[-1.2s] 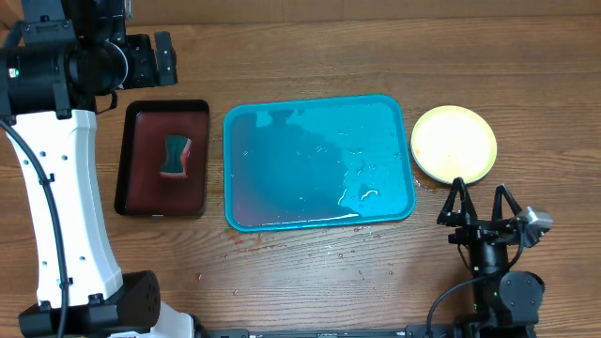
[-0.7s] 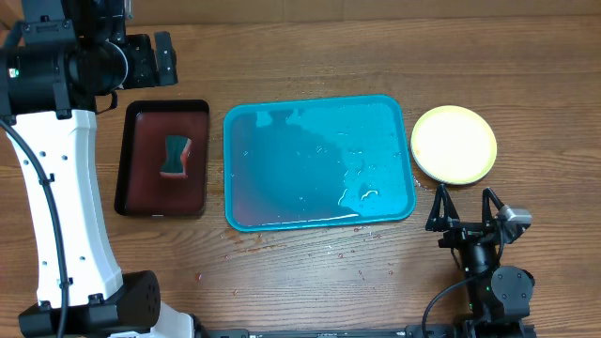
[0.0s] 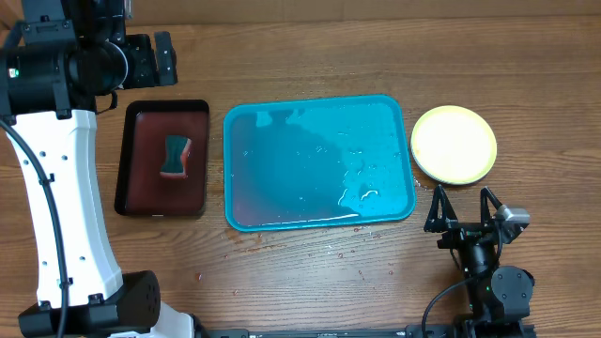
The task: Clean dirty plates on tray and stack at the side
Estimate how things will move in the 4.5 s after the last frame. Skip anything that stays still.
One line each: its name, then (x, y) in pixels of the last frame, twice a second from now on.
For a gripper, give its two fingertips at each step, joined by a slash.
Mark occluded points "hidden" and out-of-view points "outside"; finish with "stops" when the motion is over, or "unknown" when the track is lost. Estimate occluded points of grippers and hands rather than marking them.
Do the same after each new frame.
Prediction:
robot's left gripper: (115, 64)/(173, 57) (94, 67)/(161, 62) (96, 125)/(169, 128) (159, 178)/(217, 189) (170, 187)/(224, 200) (178, 192)/(229, 206) stops

